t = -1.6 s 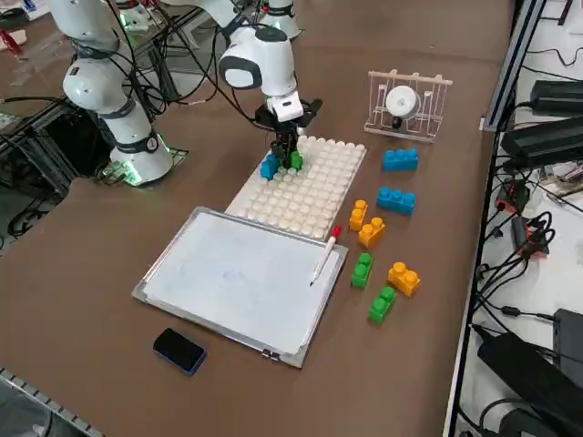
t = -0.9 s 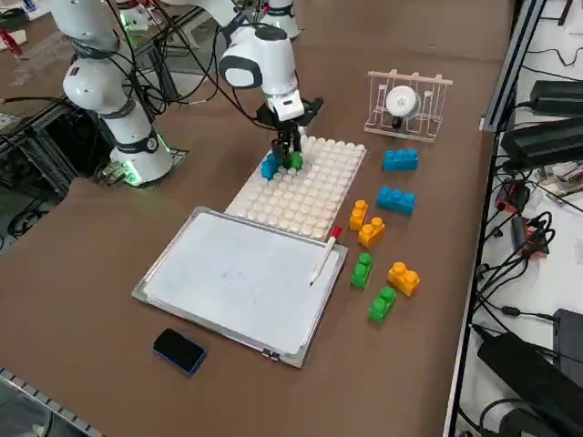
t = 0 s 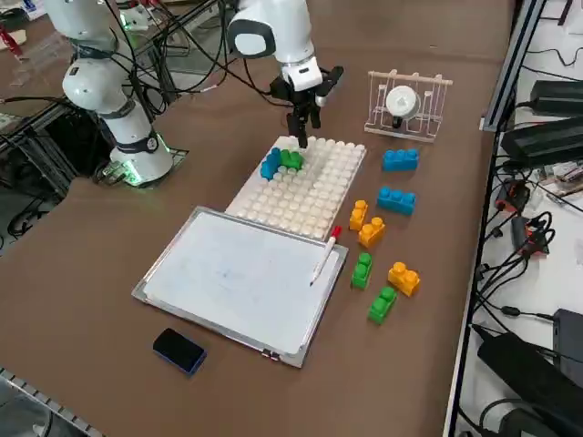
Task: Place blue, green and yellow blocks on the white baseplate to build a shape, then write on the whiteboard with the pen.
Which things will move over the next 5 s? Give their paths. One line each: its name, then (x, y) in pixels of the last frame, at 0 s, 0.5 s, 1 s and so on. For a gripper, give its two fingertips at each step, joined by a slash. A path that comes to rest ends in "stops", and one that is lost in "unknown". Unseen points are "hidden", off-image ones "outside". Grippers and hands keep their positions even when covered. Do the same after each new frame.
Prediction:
blue block: (396, 200) (396, 200) (396, 200) (396, 200) (396, 200) (396, 200) (396, 200) (396, 200) (397, 201) (398, 194) (389, 182)
gripper: (304, 147)/(317, 128) (322, 143)/(337, 123) (355, 160)/(368, 139) (371, 180)/(384, 159) (383, 195)/(396, 174) (391, 203)/(404, 182) (392, 212)/(403, 193) (393, 212)/(403, 195) (396, 209)/(402, 198) (398, 206)/(404, 196) (396, 181)/(405, 172)

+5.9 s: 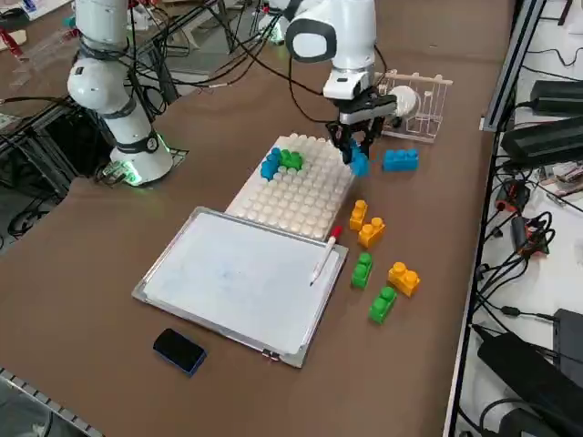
blue block: (356, 157) (342, 157) (329, 156) (322, 153) (317, 150) (313, 147) (309, 152) (305, 159) (302, 164) stops
gripper: (350, 163)/(364, 160) (330, 157)/(344, 157) (321, 157)/(335, 159) (316, 156)/(331, 158) (316, 148)/(330, 151) (307, 147)/(321, 149) (308, 154)/(321, 157) (302, 162)/(314, 166) (299, 164)/(311, 168) (295, 167)/(306, 172) (295, 165)/(306, 170)

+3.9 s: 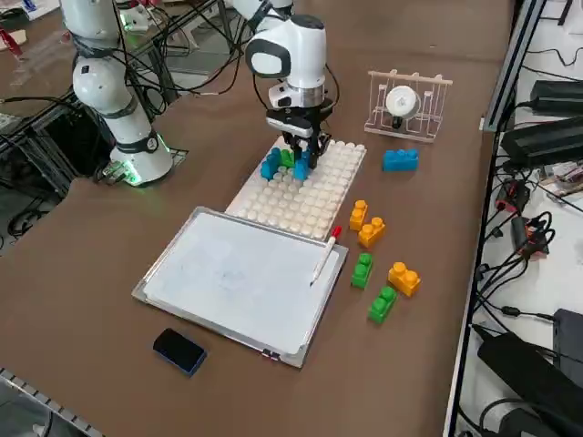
gripper: (300, 163)/(311, 168) (296, 166)/(307, 171) (295, 166)/(306, 170) (296, 166)/(308, 170) (295, 168)/(307, 172) (295, 169)/(307, 172) (295, 171)/(307, 174) (295, 171)/(307, 175) (295, 172)/(307, 175) (295, 172)/(307, 176) (285, 159)/(312, 166)

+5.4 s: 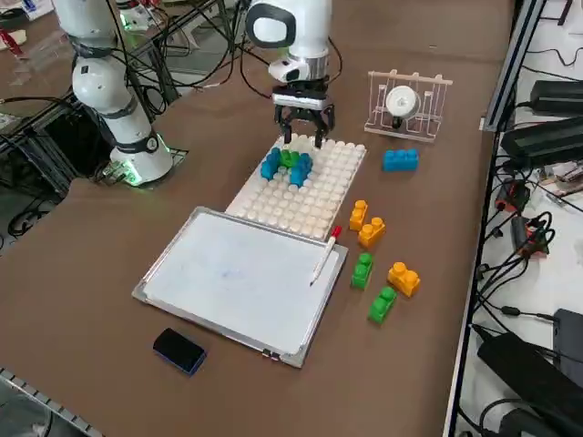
gripper: (287, 143)/(319, 148) (297, 141)/(331, 141) (323, 153)/(358, 154) (335, 183)/(368, 187) (335, 195)/(367, 199) (339, 197)/(371, 200) (341, 206)/(373, 209) (341, 215)/(372, 217) (343, 217)/(370, 219) stops

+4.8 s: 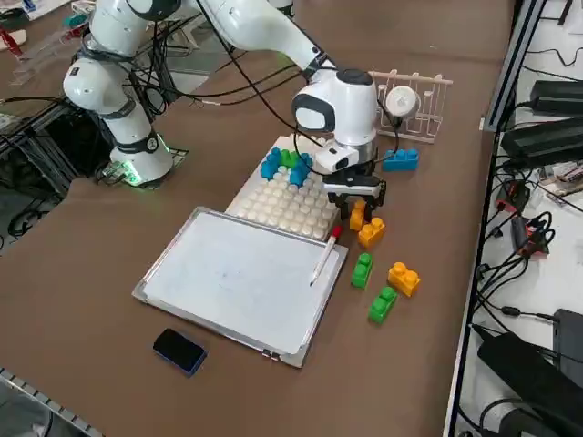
yellow block: (358, 215) (359, 209) (361, 202) (358, 186) (352, 160) (337, 167) (322, 173) (314, 176) stops
gripper: (345, 218)/(368, 220) (347, 219)/(365, 221) (353, 215)/(367, 216) (352, 188)/(367, 186) (345, 168)/(358, 163) (333, 166)/(343, 159) (316, 182)/(324, 174) (313, 182)/(320, 173) stops

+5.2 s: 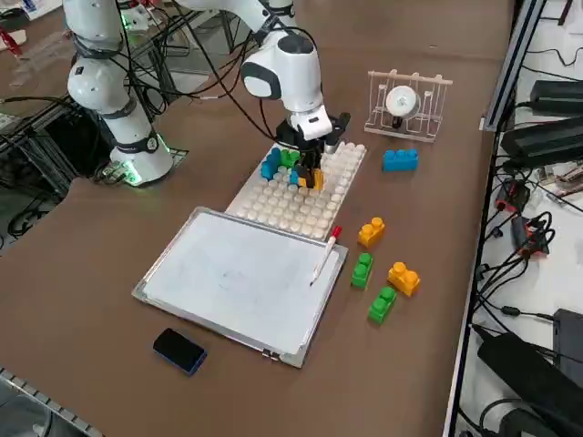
gripper: (312, 186)/(317, 176) (312, 185)/(317, 176) (313, 185)/(318, 176) (313, 184)/(319, 175) (315, 184)/(320, 175) (316, 184)/(320, 175) (314, 186)/(319, 177) (314, 188)/(319, 179) (314, 188)/(319, 179) (314, 192)/(322, 175) (320, 184)/(331, 163)

